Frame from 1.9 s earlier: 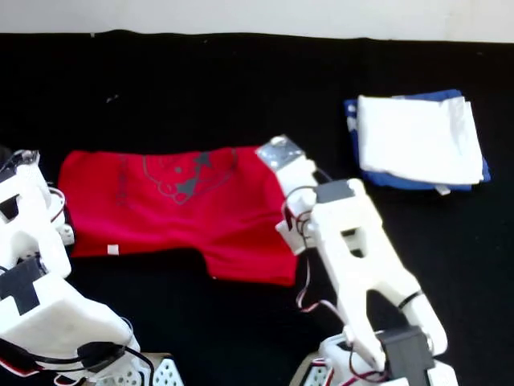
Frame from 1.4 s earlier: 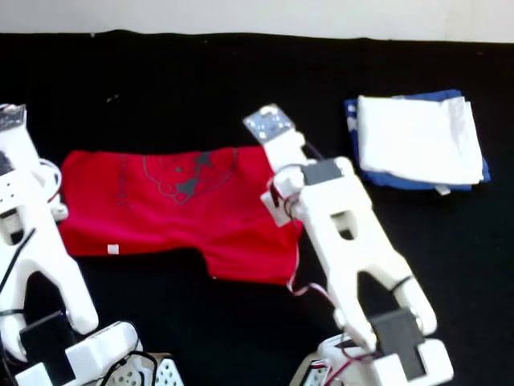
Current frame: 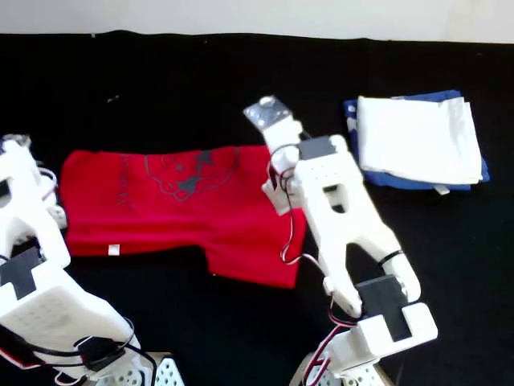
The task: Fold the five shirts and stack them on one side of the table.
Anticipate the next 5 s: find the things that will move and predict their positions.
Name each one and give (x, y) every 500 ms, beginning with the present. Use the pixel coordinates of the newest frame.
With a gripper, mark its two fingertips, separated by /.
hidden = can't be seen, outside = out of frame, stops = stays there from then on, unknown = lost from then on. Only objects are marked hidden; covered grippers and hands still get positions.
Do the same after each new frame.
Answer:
red printed T-shirt: (190, 207) (190, 207) (190, 207) (190, 207) (189, 206) (187, 202) (185, 198) (183, 195) (181, 192) (179, 189) (178, 188)
left gripper: (55, 213)/(51, 217) (47, 218)/(43, 222) (53, 220)/(49, 223) (63, 221)/(58, 224) (71, 222)/(66, 225) stops
right gripper: (289, 179)/(297, 175) (292, 194)/(300, 191) (276, 218)/(285, 211) (254, 244)/(264, 233) (239, 260)/(249, 247) (248, 236)/(256, 227) (257, 213)/(263, 207) (265, 190)/(270, 187) (269, 169)/(274, 166) (272, 148)/(278, 146) (247, 173)/(254, 169)

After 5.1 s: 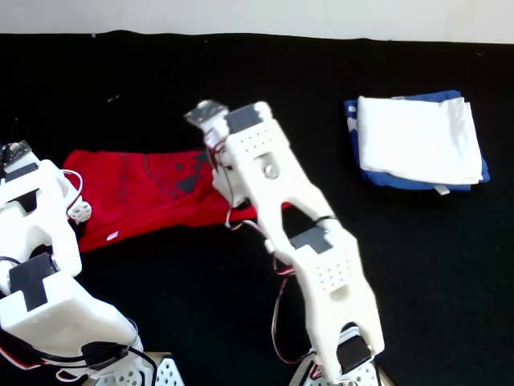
left gripper: (71, 222)/(66, 225) (71, 222)/(66, 225) (71, 222)/(66, 225) (71, 222)/(66, 225) (71, 222)/(66, 225) (71, 222)/(66, 225) (71, 222)/(66, 225) (71, 222)/(66, 225) (71, 222)/(65, 225) (67, 216)/(58, 221) (75, 203)/(58, 212)
right gripper: (238, 184)/(245, 179) (225, 160)/(232, 155) (217, 153)/(224, 148) (214, 158)/(221, 153) (212, 151)/(219, 147) (216, 152)/(224, 148) (221, 153)/(228, 149) (255, 168)/(263, 165) (273, 160)/(280, 156) (275, 137)/(283, 133) (306, 164)/(314, 161)

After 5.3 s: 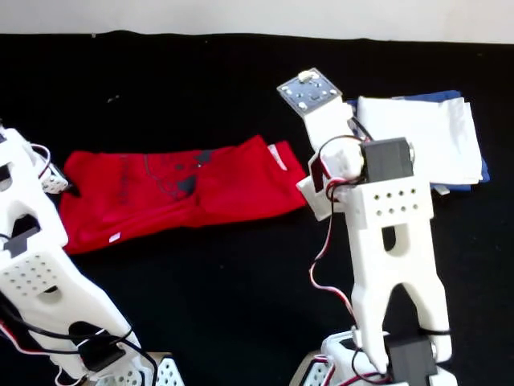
red printed T-shirt: (180, 190) (180, 190) (180, 190) (165, 190) (141, 191) (147, 190) (168, 186) (188, 182) (202, 179) stops
left gripper: (80, 195)/(58, 207) (80, 195)/(59, 205) (88, 202)/(64, 206) (69, 195)/(55, 199) (40, 180)/(36, 184) (65, 169)/(60, 172) (132, 162)/(127, 163) (199, 155)/(194, 155) (229, 156)/(223, 155) (203, 171)/(196, 170) (224, 181)/(218, 179)
right gripper: (324, 181)/(333, 178) (324, 182)/(333, 179) (324, 182)/(333, 179) (328, 197)/(337, 194) (336, 230)/(345, 227) (341, 248)/(349, 246) (340, 255)/(348, 253) (339, 262)/(347, 260) (339, 266)/(346, 264) stops

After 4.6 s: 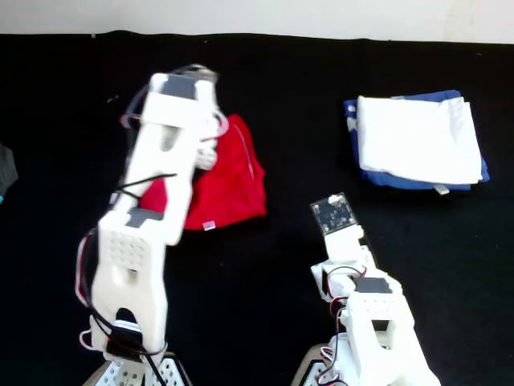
left gripper: (198, 175)/(191, 173) (220, 177)/(214, 175) (238, 194)/(232, 192) (238, 199)/(232, 197) (233, 194)/(226, 191) (239, 197)/(233, 194) (160, 161)/(154, 161) (147, 168)/(142, 169) (149, 166)/(143, 166) (152, 167)/(146, 168) (149, 164)/(143, 164)
right gripper: (339, 266)/(346, 264) (339, 266)/(346, 264) (339, 266)/(346, 264) (339, 266)/(346, 264) (339, 266)/(346, 264) (339, 266)/(346, 264) (339, 266)/(346, 264) (330, 247)/(338, 244) (275, 160)/(283, 157) (231, 177)/(239, 173) (243, 188)/(250, 185)

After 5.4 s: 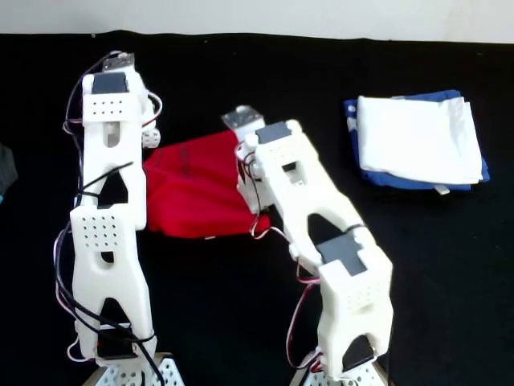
red printed T-shirt: (205, 185) (205, 185) (205, 185) (209, 183) (213, 180) (212, 181) (209, 184) (206, 187) (221, 181) (235, 174) (250, 167)
left gripper: (145, 161)/(140, 162) (138, 177)/(132, 178) (145, 215)/(139, 215) (155, 228)/(149, 227) (162, 220)/(155, 219) (164, 210)/(156, 210) (140, 211)/(133, 213) (116, 213)/(110, 216) (109, 222)/(103, 225) (102, 232)/(97, 235) (95, 241)/(90, 244)
right gripper: (260, 194)/(267, 191) (252, 147)/(260, 144) (230, 129)/(240, 125) (242, 134)/(257, 128) (250, 129)/(270, 121) (251, 129)/(273, 122) (253, 131)/(272, 126) (255, 133)/(271, 130) (265, 136)/(278, 133) (275, 138)/(285, 136) (286, 141)/(292, 139)

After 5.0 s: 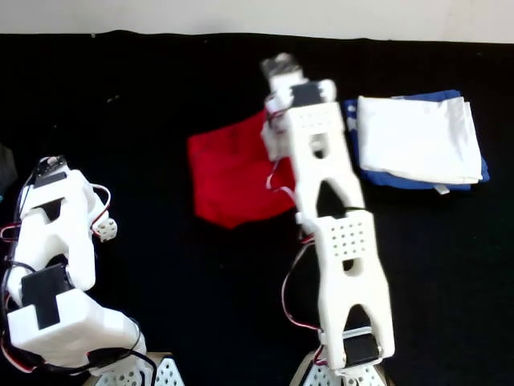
red printed T-shirt: (250, 167) (320, 134) (390, 101) (400, 124) (404, 132) (406, 134) (406, 134) (408, 133) (414, 129) (417, 125) (418, 124)
right gripper: (286, 141)/(292, 139) (349, 114)/(355, 113) (411, 87)/(418, 88) (438, 107)/(444, 107) (442, 121)/(448, 121) (454, 116)/(470, 119) (451, 128)/(468, 132) (448, 140)/(464, 143) (458, 132)/(468, 133) (463, 126)/(483, 125) (479, 117)/(498, 118)

